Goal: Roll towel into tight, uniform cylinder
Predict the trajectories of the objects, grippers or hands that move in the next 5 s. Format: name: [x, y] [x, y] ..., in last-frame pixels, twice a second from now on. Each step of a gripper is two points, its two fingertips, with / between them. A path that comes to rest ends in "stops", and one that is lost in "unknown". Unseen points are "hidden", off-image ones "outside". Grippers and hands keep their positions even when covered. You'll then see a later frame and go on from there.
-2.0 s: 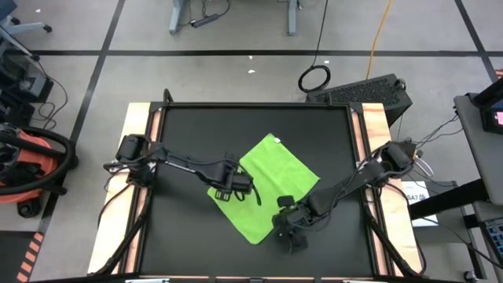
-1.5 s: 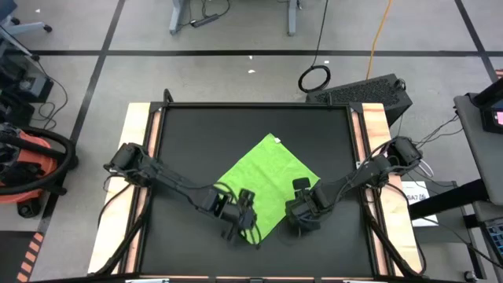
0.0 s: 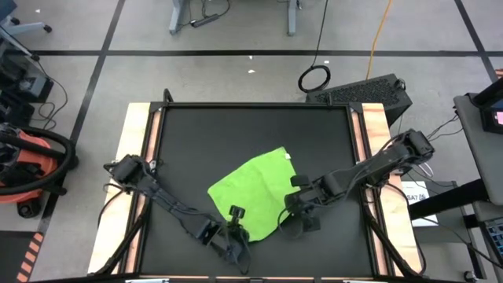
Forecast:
green towel: [258, 194] [255, 196] [252, 198] stops
left gripper: [243, 230]/[240, 229] [232, 224]/[229, 223] [222, 225]/[219, 223] [216, 225]/[213, 224] [207, 229]/[204, 227] [209, 222]/[205, 218] [211, 216]/[205, 209] [212, 209]/[206, 200] [208, 205]/[201, 195] [201, 209]/[195, 197] [201, 211]/[198, 198]
right gripper: [292, 209]/[294, 205] [286, 216]/[289, 209] [283, 228]/[287, 220] [288, 223]/[290, 220] [293, 215]/[295, 212] [289, 205]/[291, 202] [286, 195]/[286, 191] [282, 185]/[282, 181] [282, 186]/[282, 182] [283, 189]/[283, 185] [284, 189]/[284, 186]

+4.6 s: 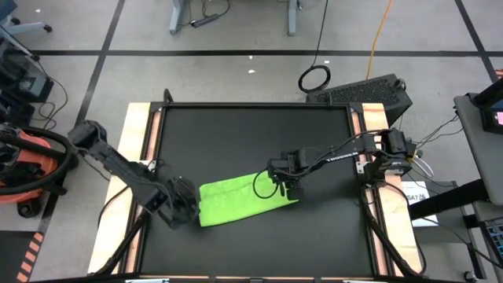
left gripper: [200, 210]/[193, 197] [202, 212]/[199, 199] [202, 214]/[201, 200] [203, 216]/[202, 201] [204, 217]/[202, 202] [205, 218]/[206, 201] stops
right gripper: [284, 189]/[284, 186] [284, 189]/[284, 186] [284, 189]/[284, 186] [284, 189]/[284, 186] [284, 189]/[284, 186] [284, 189]/[284, 184] [283, 185]/[283, 179] [284, 183]/[283, 175] [283, 180]/[282, 174] stops

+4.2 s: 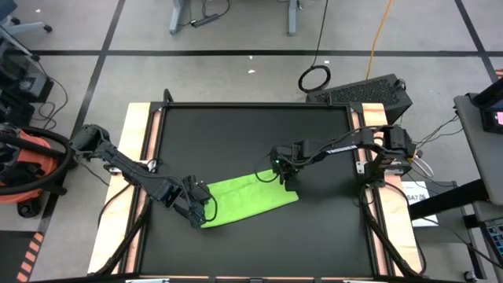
left gripper: [206, 216]/[208, 201] [206, 216]/[208, 201] [206, 216]/[208, 201] [206, 216]/[208, 201] [206, 216]/[208, 201] [206, 216]/[208, 201] [205, 213]/[207, 197] [208, 205]/[209, 191] [211, 205]/[211, 192] [215, 206]/[215, 194] [215, 205]/[215, 194]
right gripper: [282, 178]/[281, 174] [284, 178]/[283, 174] [286, 178]/[285, 174] [287, 179]/[286, 175] [287, 179]/[286, 175] [288, 180]/[287, 176] [292, 180]/[291, 176] [295, 175]/[294, 171] [294, 175]/[293, 171] [295, 176]/[294, 172] [297, 180]/[296, 174]

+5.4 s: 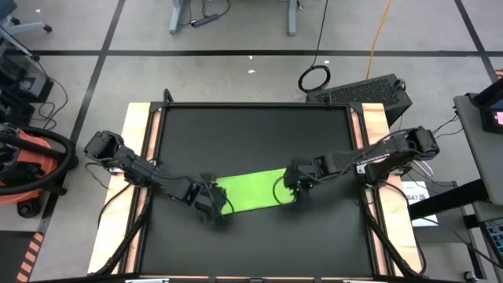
green towel: [253, 191] [253, 191] [254, 191] [256, 187] [258, 184] [260, 185] [263, 187] [265, 188] [270, 188] [274, 190] [274, 190]
left gripper: [219, 212]/[220, 200] [219, 214]/[219, 204] [220, 214]/[220, 209] [226, 216]/[226, 212] [233, 219]/[232, 215] [235, 220]/[234, 216] [238, 221]/[237, 217] [240, 221]/[239, 217] [245, 215]/[244, 210] [253, 207]/[252, 202] [259, 203]/[258, 196]
right gripper: [292, 197]/[292, 187] [281, 207]/[282, 197] [281, 205]/[282, 201] [282, 187]/[283, 183] [282, 168]/[283, 164] [277, 188]/[278, 184] [271, 208]/[273, 204] [268, 223]/[270, 219] [279, 219]/[281, 215] [289, 215]/[290, 210] [286, 210]/[287, 204]

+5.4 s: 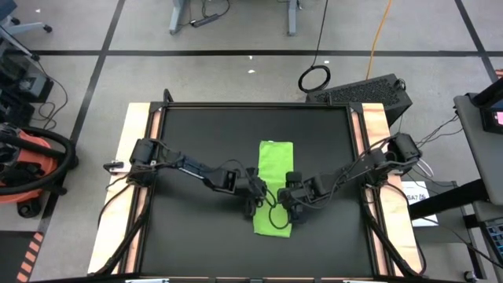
green towel: [274, 189] [272, 186] [269, 184] [266, 182] stops
left gripper: [262, 201]/[261, 196] [259, 197]/[259, 193] [258, 197]/[257, 193] [256, 200]/[254, 195] [253, 207]/[250, 200] [250, 215]/[245, 209] [249, 219]/[243, 214] stops
right gripper: [284, 208]/[284, 204] [280, 200]/[281, 197] [278, 203]/[279, 199] [277, 208]/[279, 204] [277, 215]/[282, 210] [276, 220]/[283, 216] [272, 223]/[280, 219] [271, 221]/[278, 217] stops

